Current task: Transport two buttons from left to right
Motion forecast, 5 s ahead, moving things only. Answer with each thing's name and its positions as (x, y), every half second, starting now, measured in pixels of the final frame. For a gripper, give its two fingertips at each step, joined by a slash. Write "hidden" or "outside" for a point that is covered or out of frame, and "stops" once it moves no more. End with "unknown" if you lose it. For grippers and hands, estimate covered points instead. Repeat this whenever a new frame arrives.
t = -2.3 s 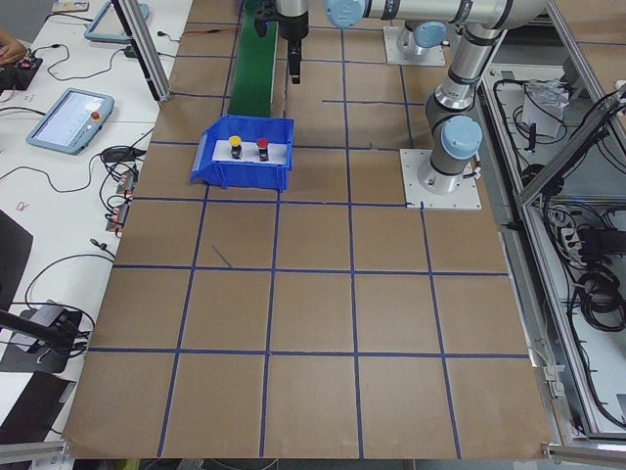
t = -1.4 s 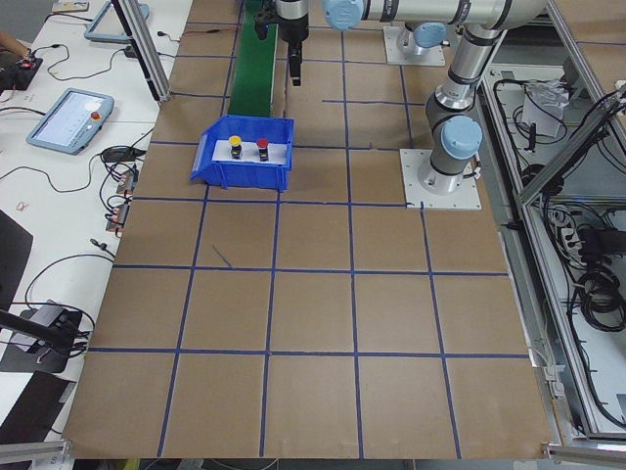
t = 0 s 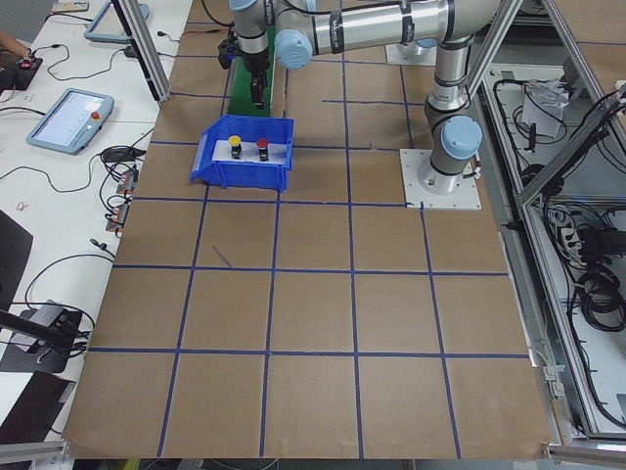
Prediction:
red push button: (263, 149) (263, 149) (263, 149) (263, 149) (263, 149) (263, 149) (260, 139) (255, 117) (255, 97) (247, 98) (246, 100)
robot's left gripper: (261, 110)/(264, 89) (247, 137)/(252, 117) (252, 147)/(255, 127) (260, 154)/(258, 134) (263, 155)/(260, 136) (265, 153)/(263, 140) (259, 144)/(258, 136) (258, 119)/(257, 110) (257, 91)/(258, 83) (248, 100)/(249, 92) (247, 105)/(248, 97)

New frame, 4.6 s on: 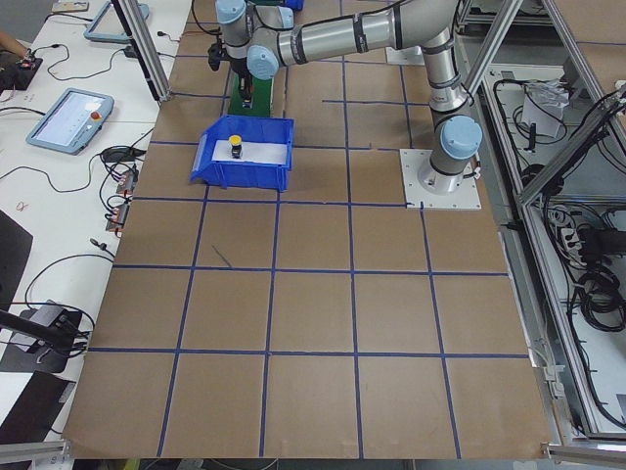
robot's left gripper: (247, 101)/(248, 93) (247, 105)/(248, 98) (247, 106)/(248, 98) (247, 107)/(249, 94) (241, 100)/(244, 80) (230, 123)/(235, 103) (222, 146)/(229, 126) (226, 153)/(231, 132) (229, 151)/(232, 130) (233, 153)/(235, 132) (234, 154)/(236, 136)

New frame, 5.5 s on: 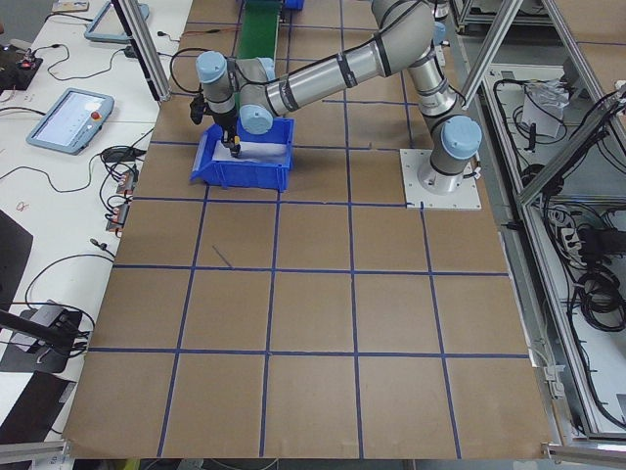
yellow push button: (235, 146) (233, 132) (237, 118) (243, 105) (248, 94) (248, 97) (249, 99) (249, 96) (250, 93) stops
robot's left gripper: (233, 150)/(234, 140) (230, 138)/(231, 129) (237, 106)/(238, 96) (242, 92)/(242, 83) (247, 97)/(247, 89) (247, 100)/(247, 91) (245, 101)/(245, 84) (255, 84)/(255, 65) (293, 80)/(289, 60) (304, 78)/(302, 59) (301, 86)/(299, 66)

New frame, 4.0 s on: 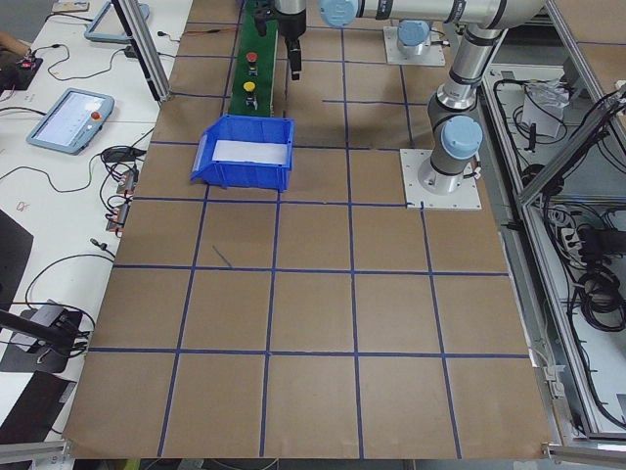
red push button: (252, 64) (252, 61) (252, 59) (252, 57) (253, 55) (253, 54) (253, 52) (253, 50) (254, 48) stops
yellow push button: (250, 93) (250, 91) (250, 88) (250, 86) (251, 84) (251, 82) (251, 80) (251, 78) (252, 76) stops
robot's left gripper: (293, 80)/(289, 60) (304, 78)/(302, 59) (301, 86)/(299, 66) stops
robot's right gripper: outside outside outside outside (281, 3)/outside (276, 3)/outside (274, 4)/(254, 0) stops

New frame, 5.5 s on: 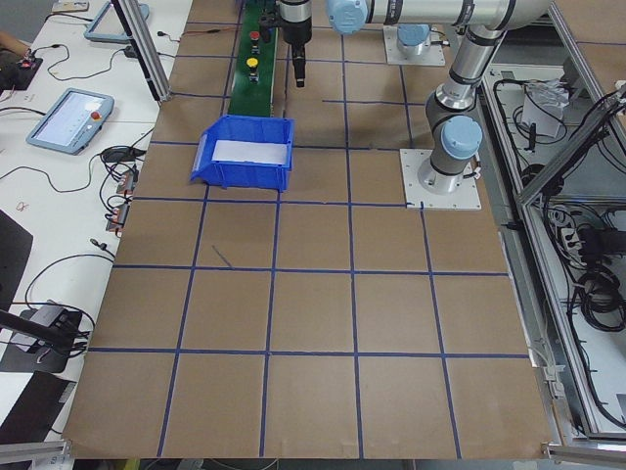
red push button: (254, 42) (255, 40) (255, 39) (255, 37) (255, 35) (256, 34) (256, 32) (256, 30) (256, 28) stops
yellow push button: (252, 70) (253, 68) (253, 66) (253, 64) (253, 62) (254, 60) (254, 58) (254, 57) (255, 55) stops

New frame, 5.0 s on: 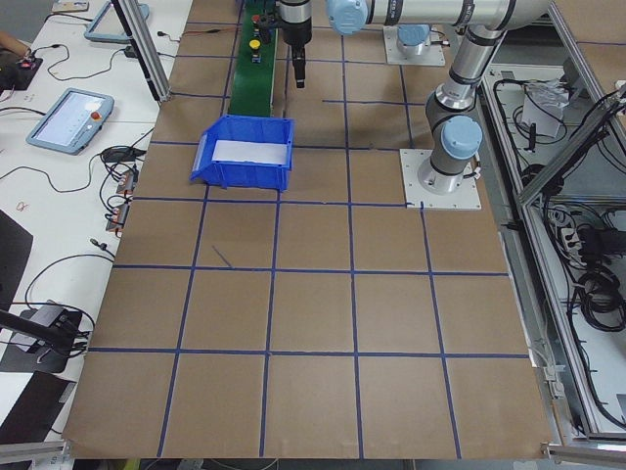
red push button: (256, 24) (257, 23) (257, 21) (258, 19) (258, 17) (258, 16) (258, 14) (258, 12) (258, 10) stops
yellow push button: (255, 51) (255, 49) (255, 47) (256, 45) (256, 43) (256, 41) (257, 39) (257, 37) (257, 35) stops
robot's right gripper: (274, 3)/(255, 3) (274, 3)/(254, 3) outside outside outside (268, 4)/(249, 3) (269, 7)/(249, 6) (268, 10)/(248, 9) (268, 12)/(249, 12) stops

